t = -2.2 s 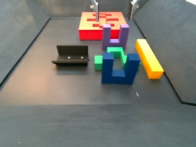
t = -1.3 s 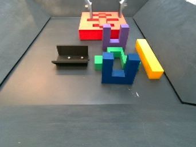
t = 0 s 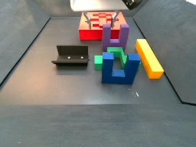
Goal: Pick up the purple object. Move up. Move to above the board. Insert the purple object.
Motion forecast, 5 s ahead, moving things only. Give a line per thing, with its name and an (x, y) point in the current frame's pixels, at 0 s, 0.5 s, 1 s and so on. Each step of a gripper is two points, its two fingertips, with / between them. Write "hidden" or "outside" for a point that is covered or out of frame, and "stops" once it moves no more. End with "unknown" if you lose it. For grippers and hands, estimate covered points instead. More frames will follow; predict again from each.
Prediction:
purple U-shaped block: (115, 37) (115, 37) (113, 36) (114, 36) (115, 32) (116, 23) (119, 4) hidden hidden hidden hidden
gripper: (90, 28)/(111, 27) (93, 32)/(113, 31) (100, 31)/(109, 30) (99, 30)/(109, 30) (101, 31)/(110, 31) (102, 19)/(112, 19) outside outside outside outside outside

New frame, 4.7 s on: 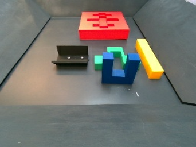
purple U-shaped block: hidden hidden (103, 0) (100, 5) (100, 6) (102, 7) stops

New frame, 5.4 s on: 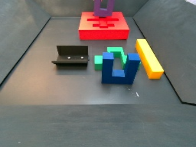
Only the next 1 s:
purple U-shaped block: (104, 7) (103, 10) (103, 12)
gripper: outside (92, 3)/(99, 3) (92, 8)/(99, 8)

